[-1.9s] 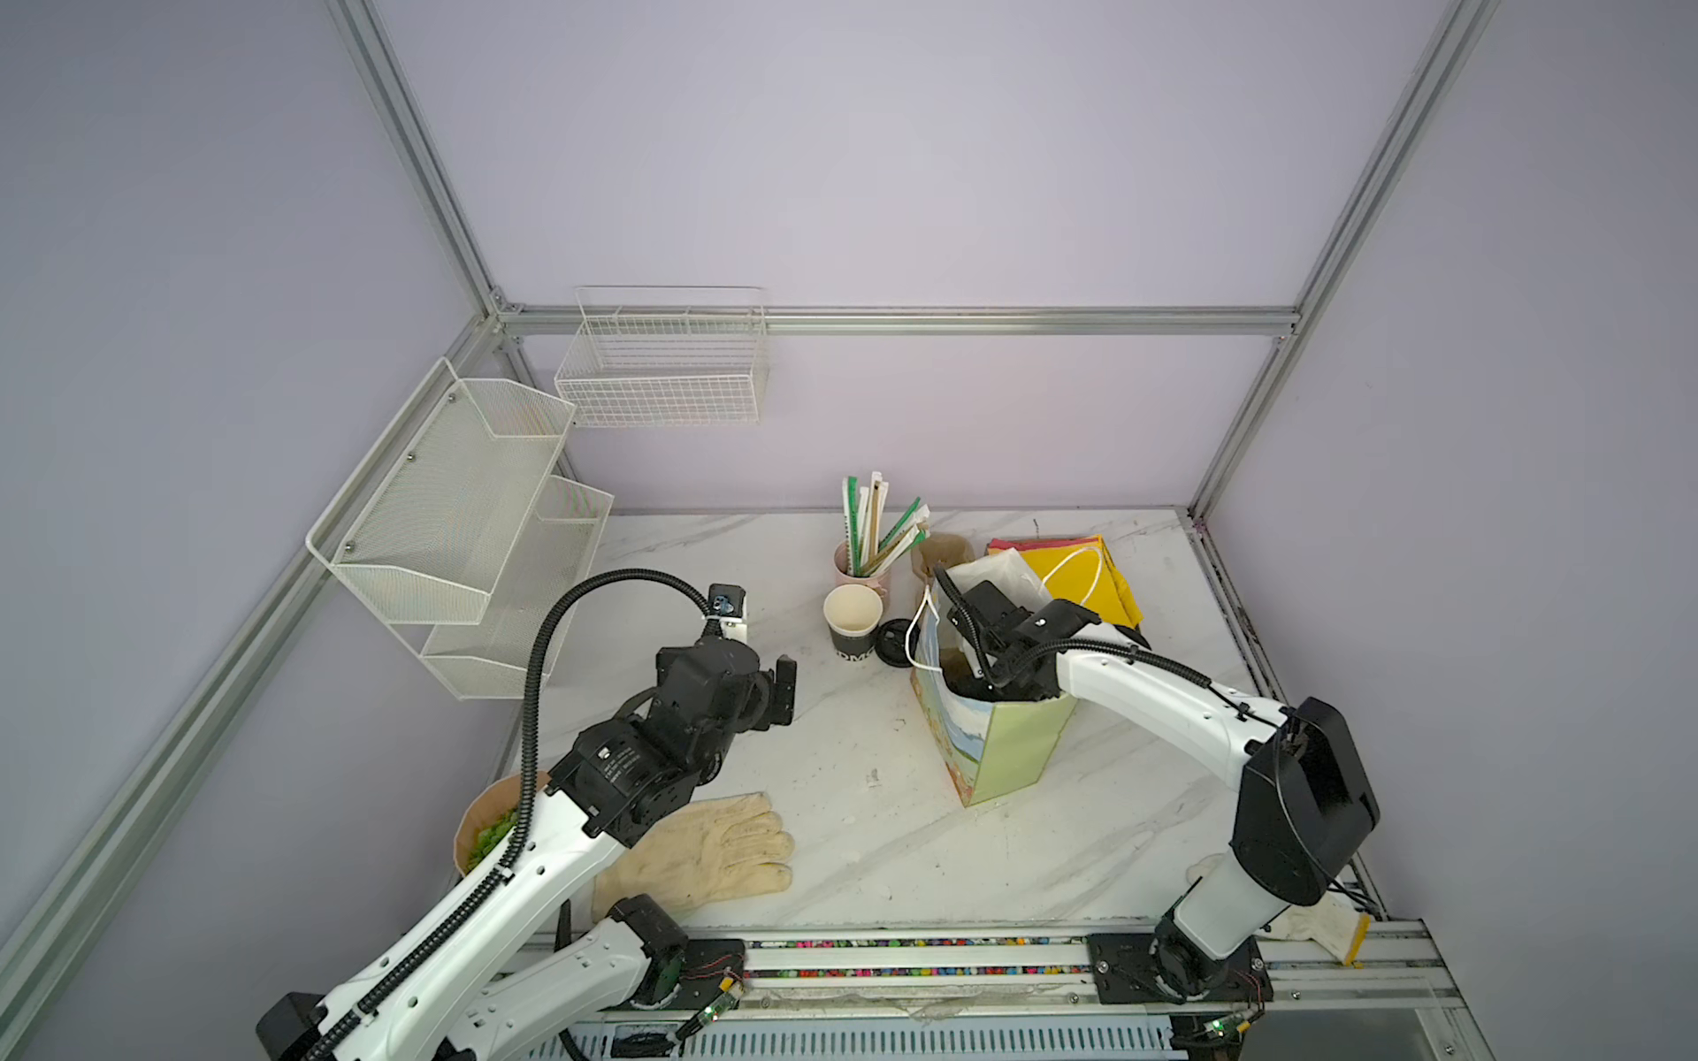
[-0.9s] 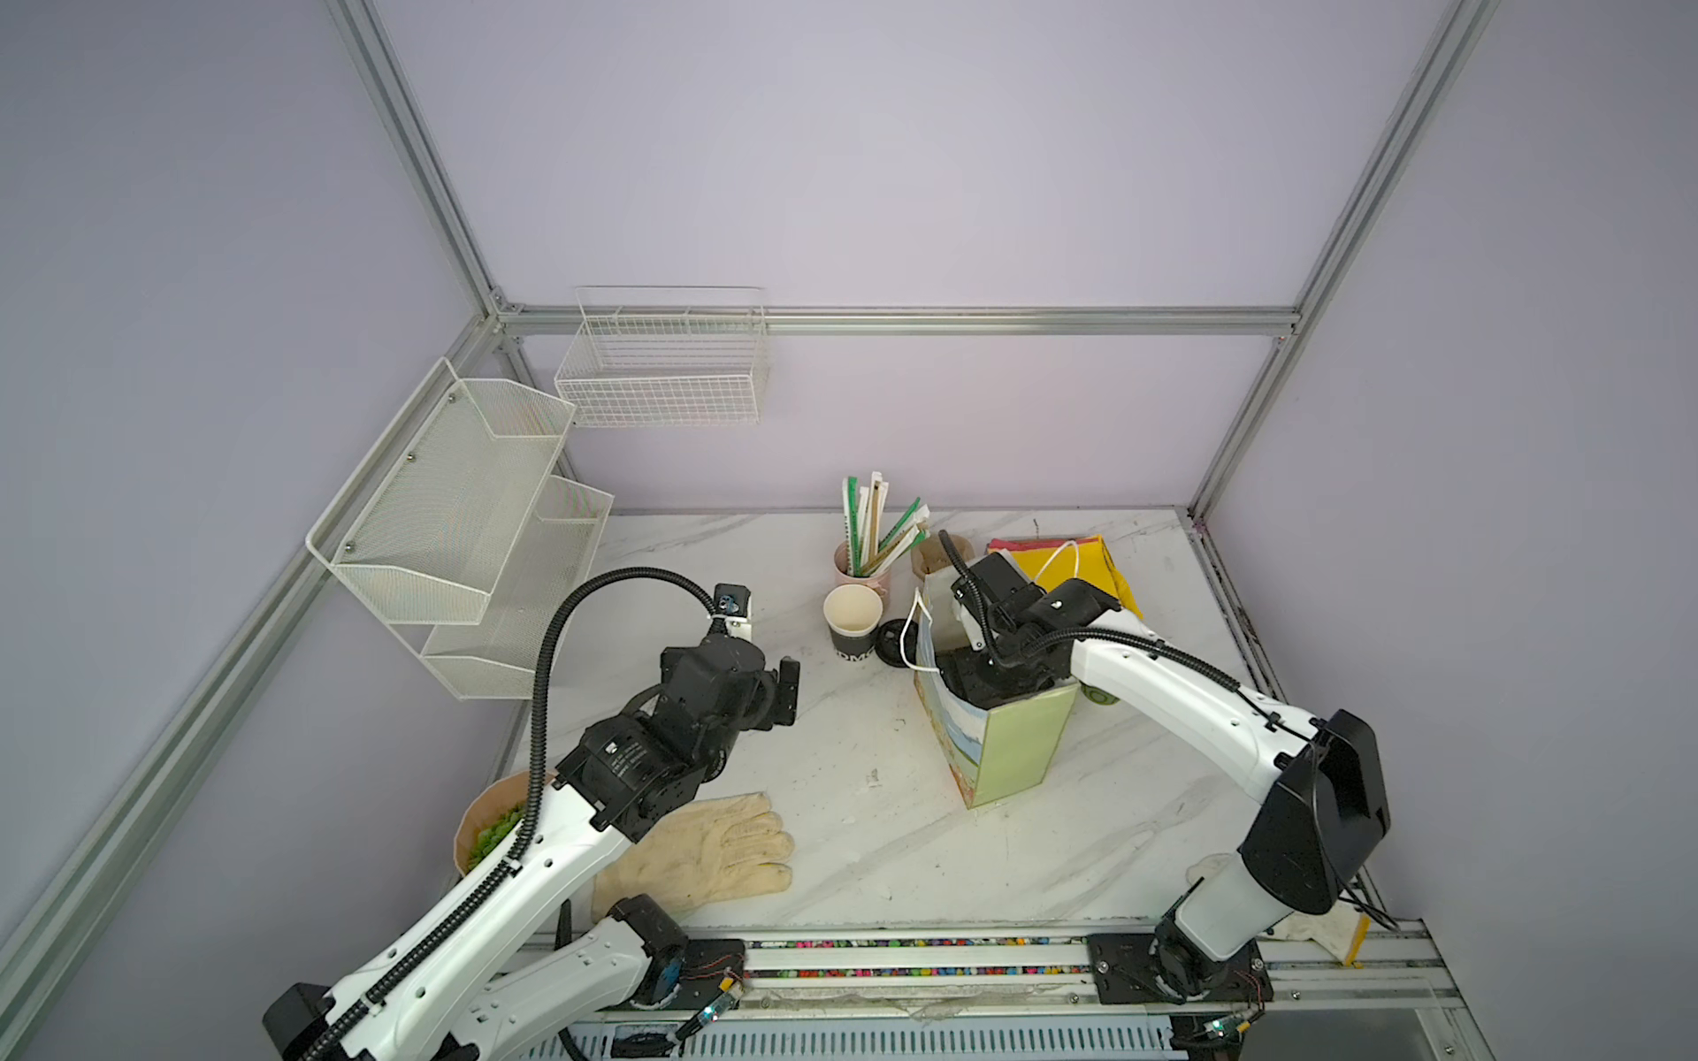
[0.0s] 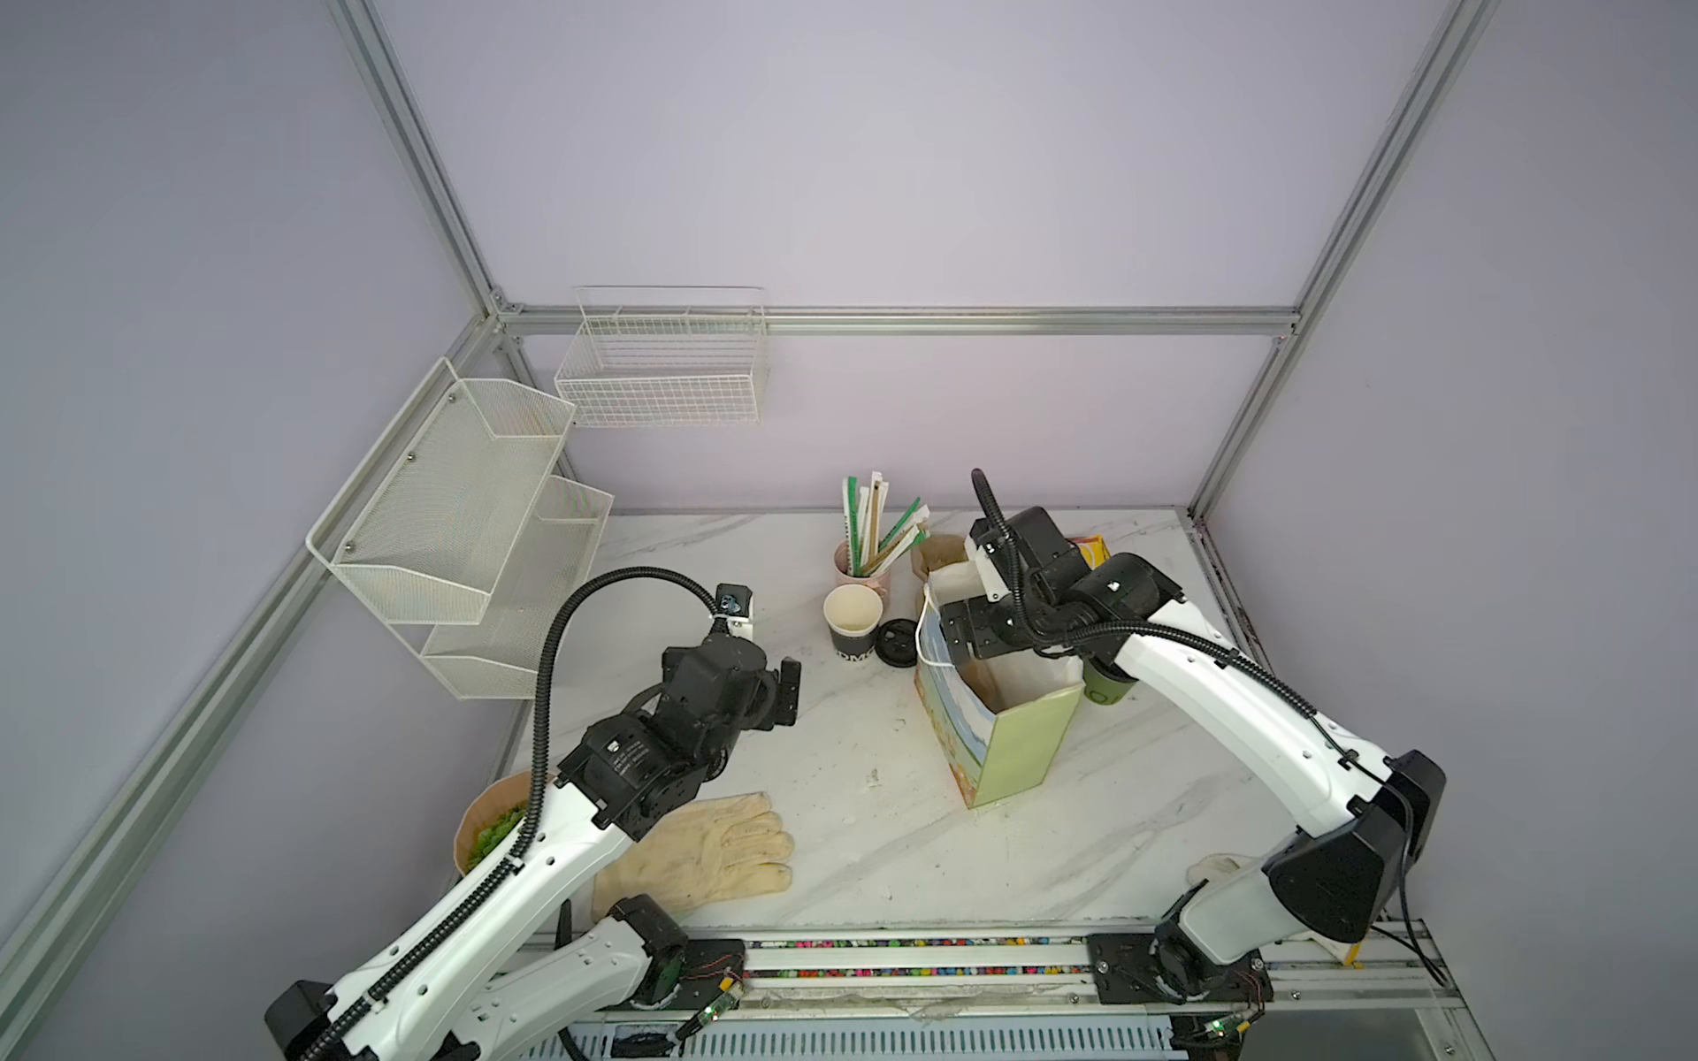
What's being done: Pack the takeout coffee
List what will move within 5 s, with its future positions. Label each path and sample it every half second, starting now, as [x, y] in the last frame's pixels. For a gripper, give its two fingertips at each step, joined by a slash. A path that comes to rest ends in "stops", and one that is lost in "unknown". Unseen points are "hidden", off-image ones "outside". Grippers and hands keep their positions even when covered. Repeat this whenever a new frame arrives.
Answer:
robot's right gripper: [942, 635]/[1008, 620] [953, 573]/[1023, 563] [1045, 520]/[1125, 543] [1101, 527]/[1176, 566] [1141, 563]/[1212, 605] [1118, 613]/[1183, 653] [1102, 631]/[1165, 666] [1095, 639]/[1156, 671] [1096, 641]/[1151, 669] [1100, 647]/[1153, 675] [1110, 663]/[1167, 692]

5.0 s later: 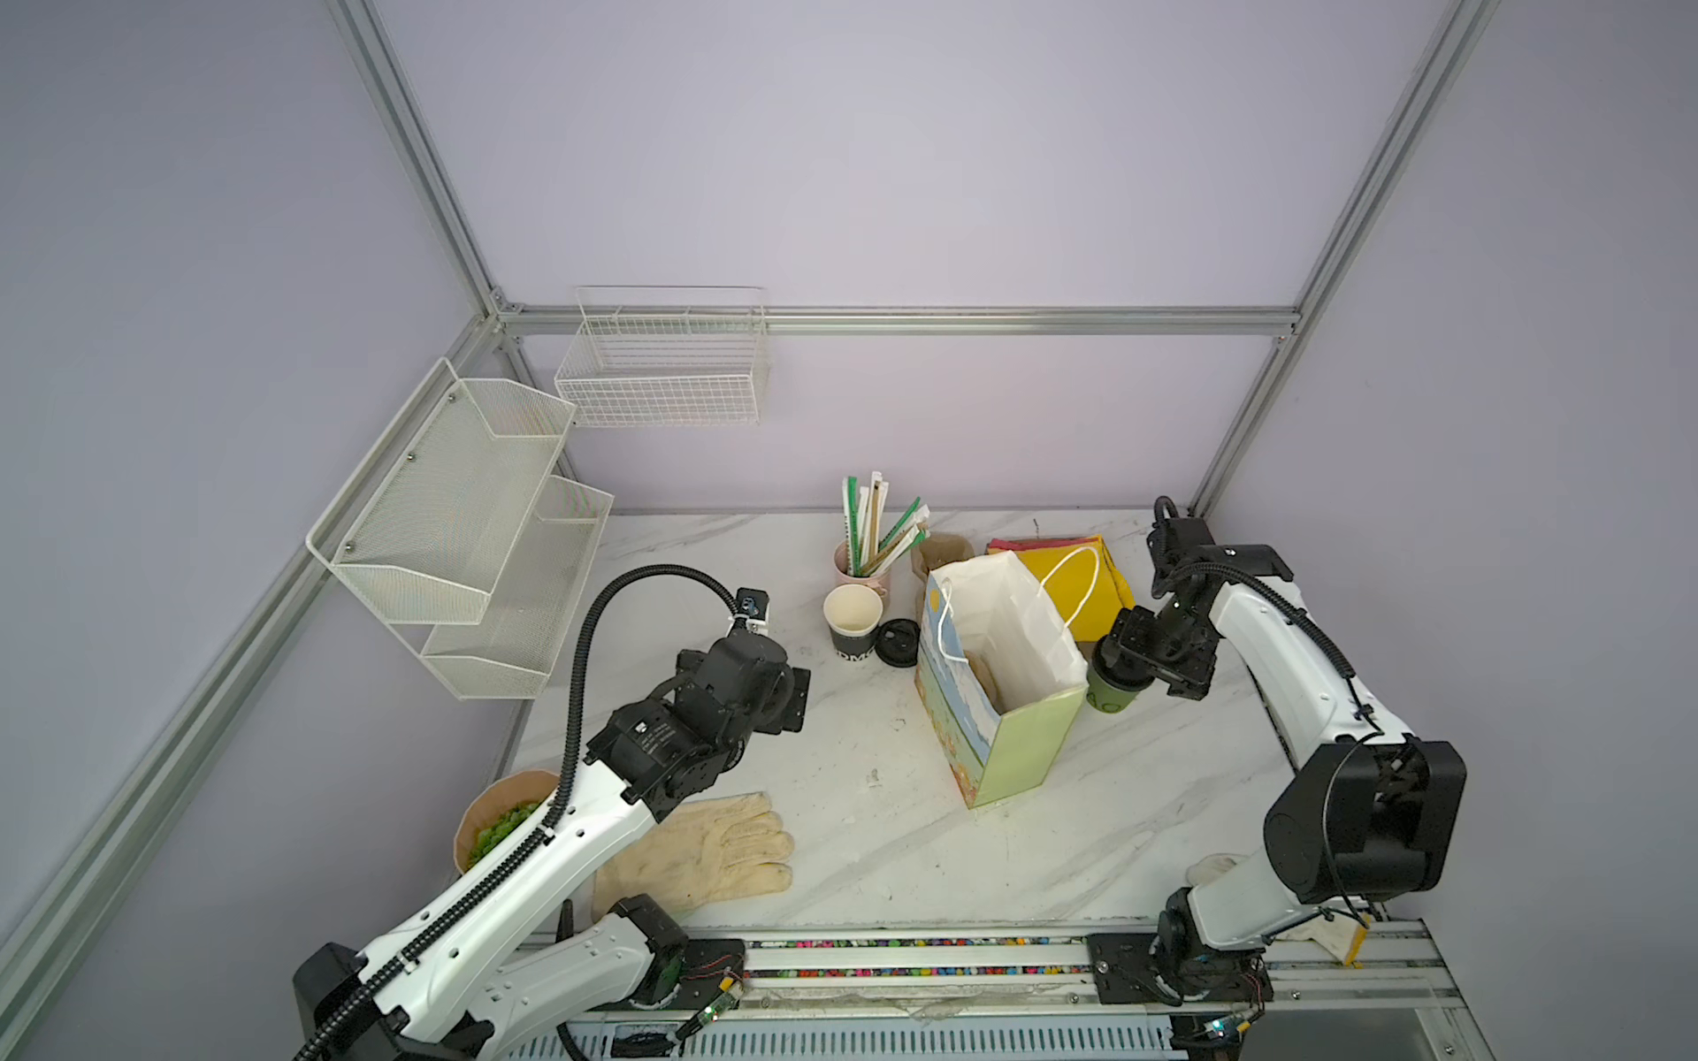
green coffee cup with black lid: [1120, 674] [1120, 676] [1120, 676] [1120, 676] [1120, 676] [1117, 676] [1117, 707] [1115, 721] stops
robot's right gripper: [1110, 663]/[1167, 691] [1098, 642]/[1162, 673] [1094, 645]/[1152, 672] [1094, 645]/[1152, 671] [1095, 646]/[1149, 670] [1096, 648]/[1147, 671] [1106, 676]/[1160, 701] [1092, 699]/[1151, 724] stops

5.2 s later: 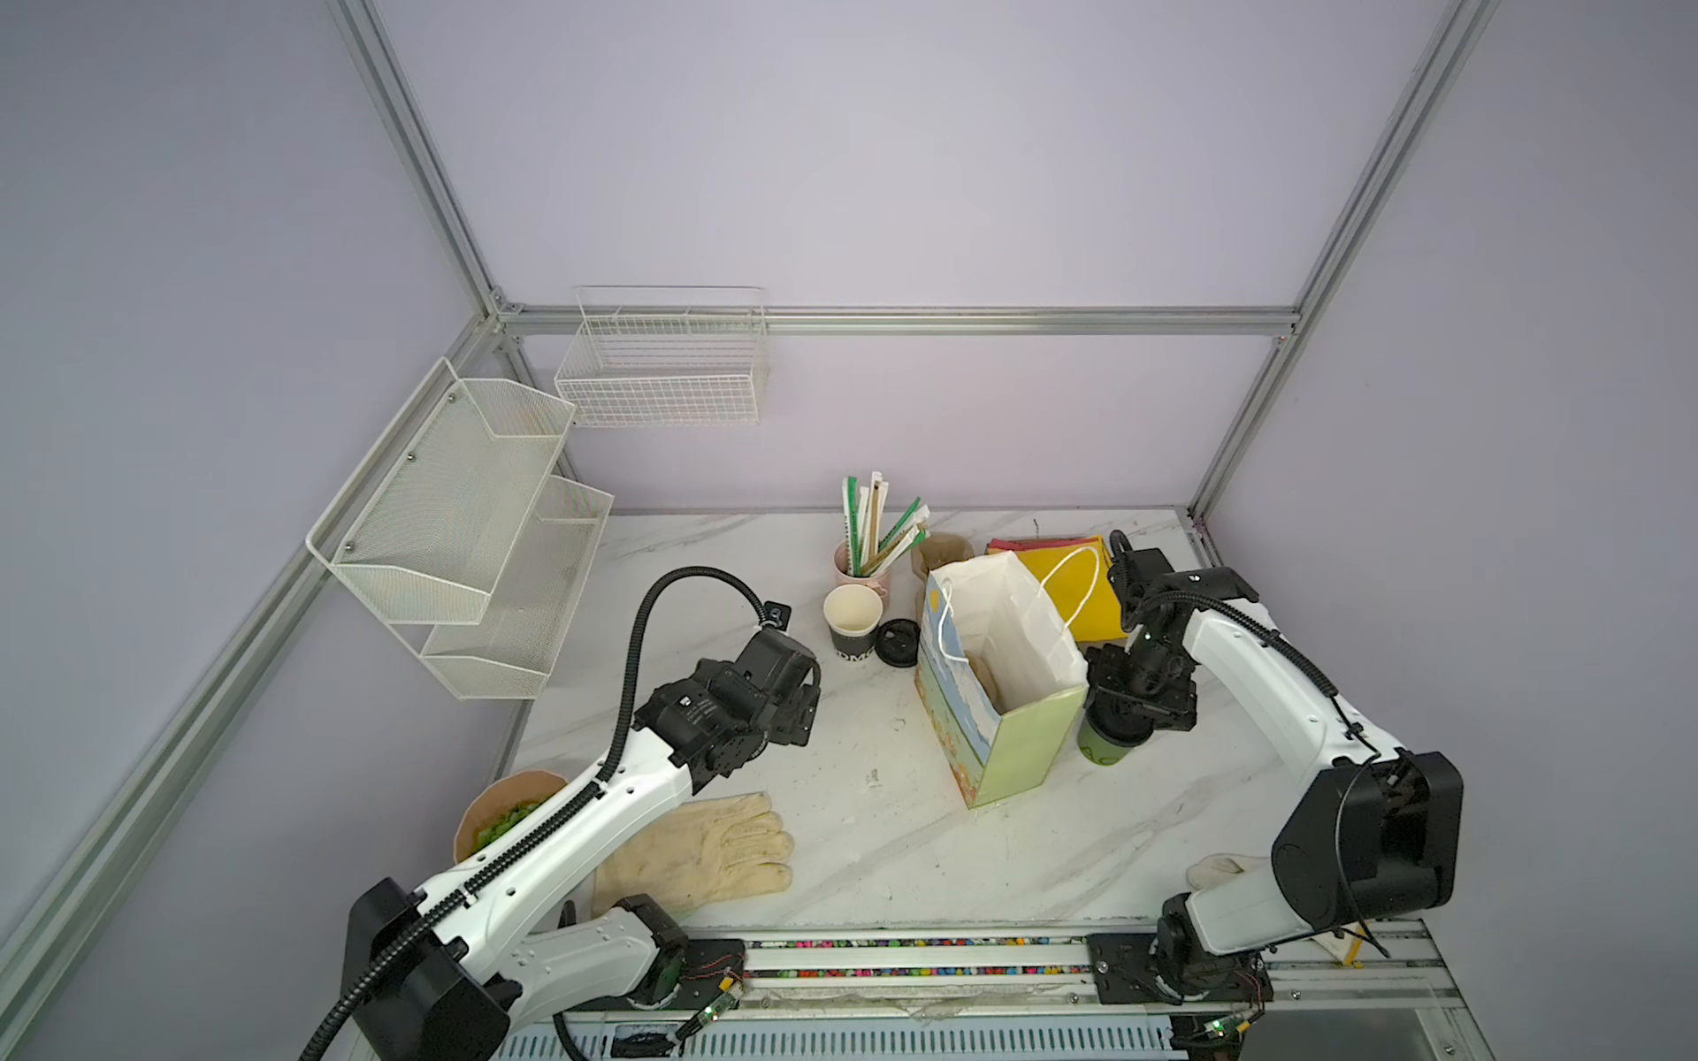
green coffee cup with black lid: [1114, 724] [1114, 724] [1114, 724] [1114, 725] [1115, 719] [1126, 690] [1143, 624] [1139, 563] [1111, 556] [1068, 575] [1024, 616]
robot's right gripper: [1087, 704]/[1153, 726] [1088, 701]/[1147, 721] [1088, 701]/[1149, 722] [1092, 703]/[1152, 724] [1091, 702]/[1145, 721] [1102, 683]/[1156, 704] [1135, 605]/[1192, 630] [1156, 540]/[1213, 565] [1109, 558]/[1163, 573] [1070, 572]/[1123, 583] [1014, 612]/[1071, 615]

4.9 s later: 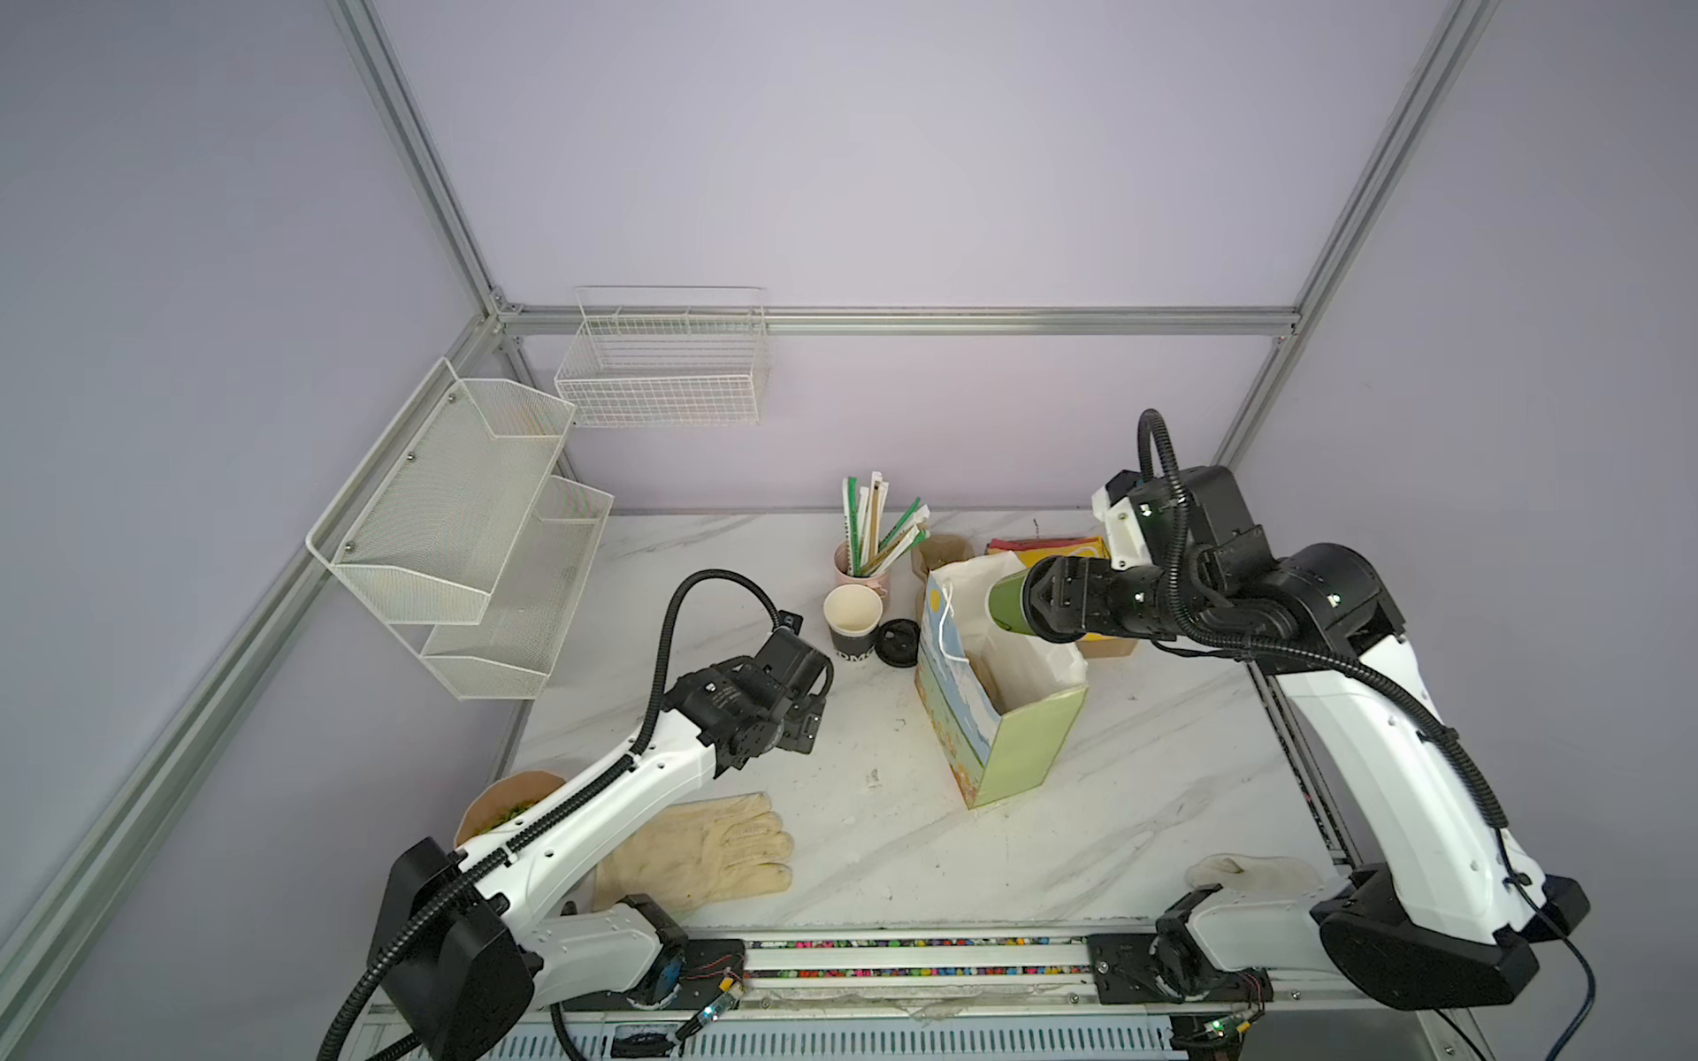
green coffee cup with black lid: [1035, 602] [1007, 645] [1003, 670] [1003, 682] [1003, 687] stops
robot's right gripper: [1032, 597]/[1088, 603] [994, 646]/[1052, 645] [976, 662]/[1031, 656] [978, 680]/[1033, 673] [978, 692]/[1031, 685] [979, 701]/[1032, 694] [984, 716]/[1037, 708] stops

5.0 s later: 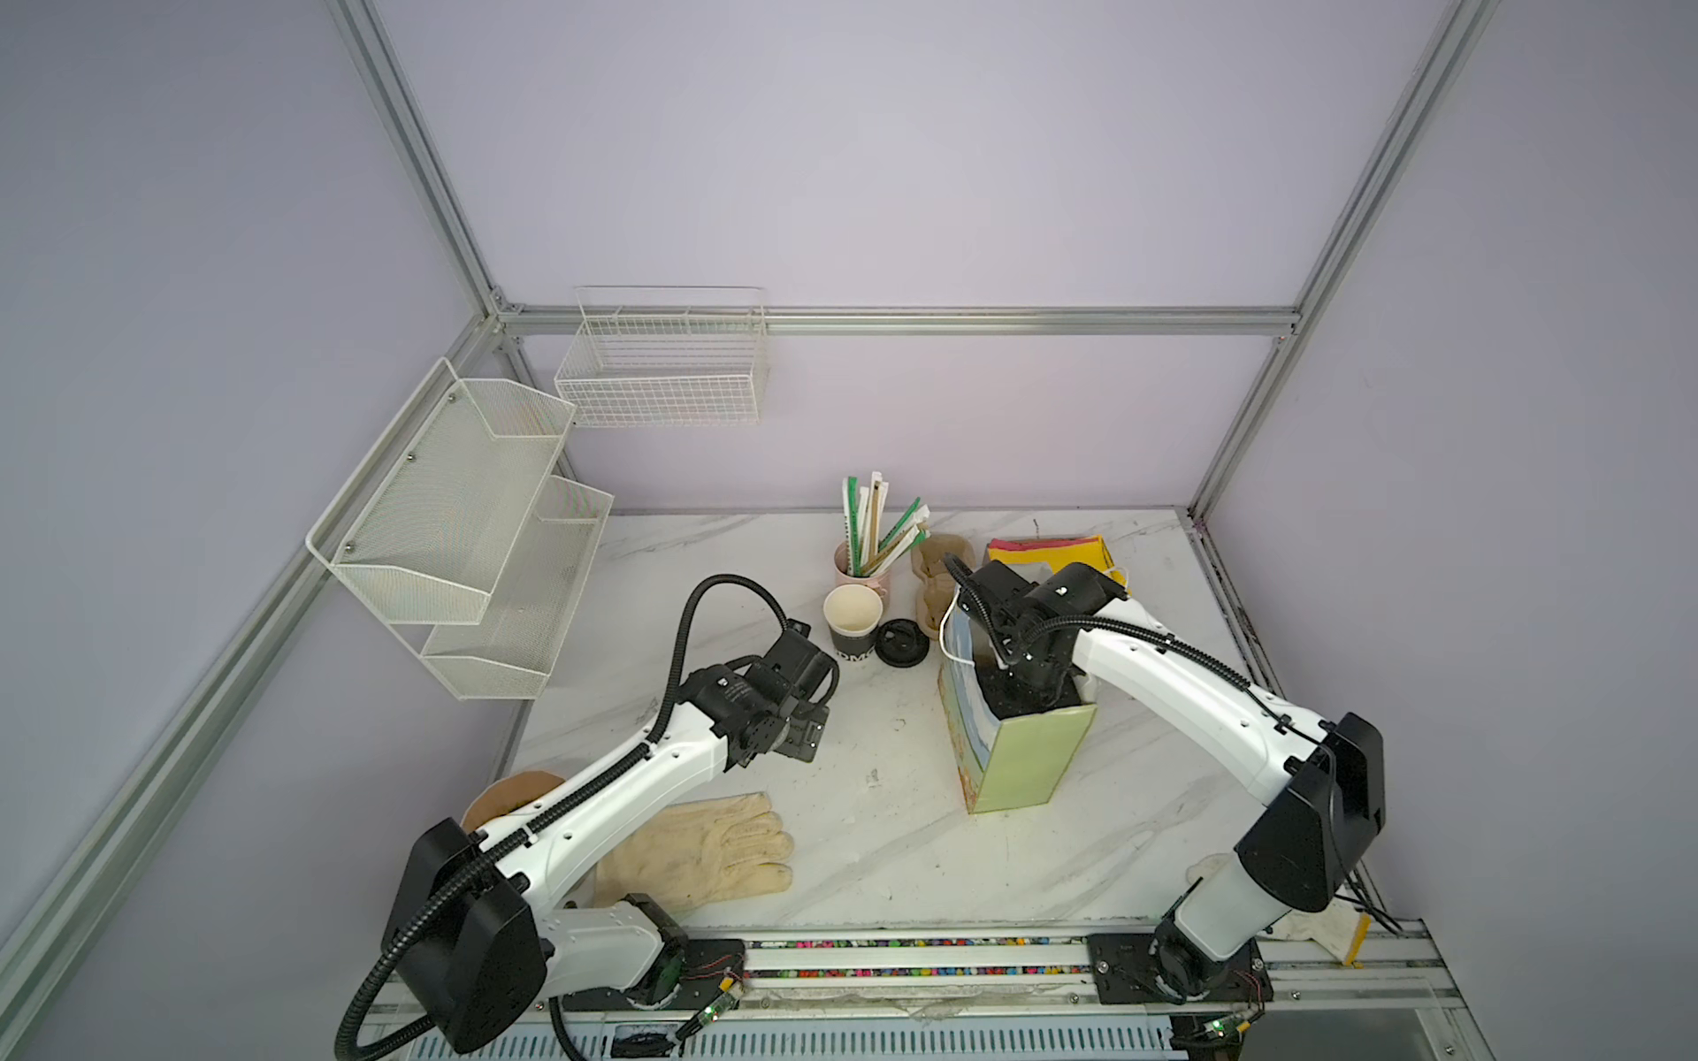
robot's left gripper: [734, 699]/[801, 724] [735, 701]/[802, 725] [735, 702]/[803, 727] [736, 702]/[803, 727] [737, 703]/[803, 729] [737, 703]/[803, 729] [737, 703]/[804, 729] [752, 691]/[823, 711] [815, 659]/[887, 670] [871, 651]/[943, 664] [929, 649]/[944, 651]

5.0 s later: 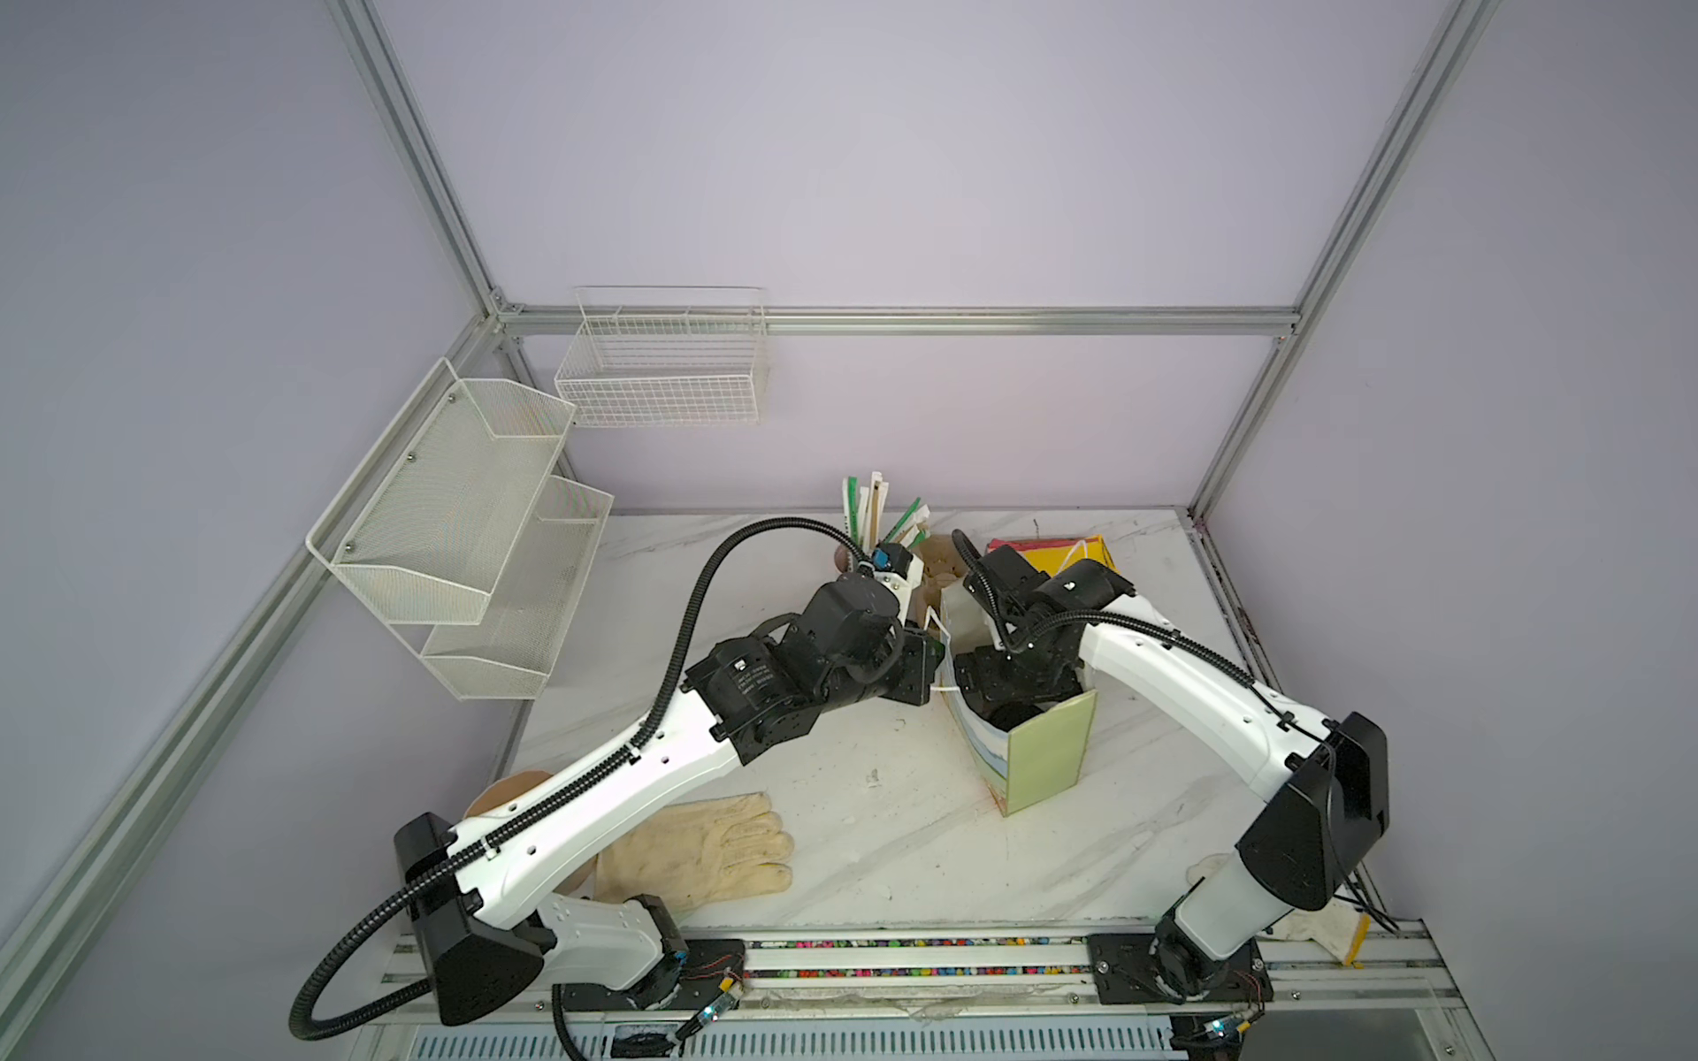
green paper gift bag: [1016, 692] [1013, 686] [1010, 679] [1006, 676] [997, 687] [987, 698] [934, 748] [982, 706] [963, 729] stops
robot's left gripper: [929, 649]/[944, 651] [968, 631]/[969, 631] [987, 637]/[989, 638] stops
robot's right gripper: [966, 703]/[1035, 695] [964, 700]/[1032, 693] [950, 684]/[1017, 677] [951, 674]/[1019, 667] [936, 672]/[1001, 666] [947, 653]/[1014, 647] [963, 638]/[1031, 631] [1053, 581]/[1133, 596] [1061, 620]/[1132, 635] [1041, 637]/[1075, 645] [1066, 629]/[1068, 630]

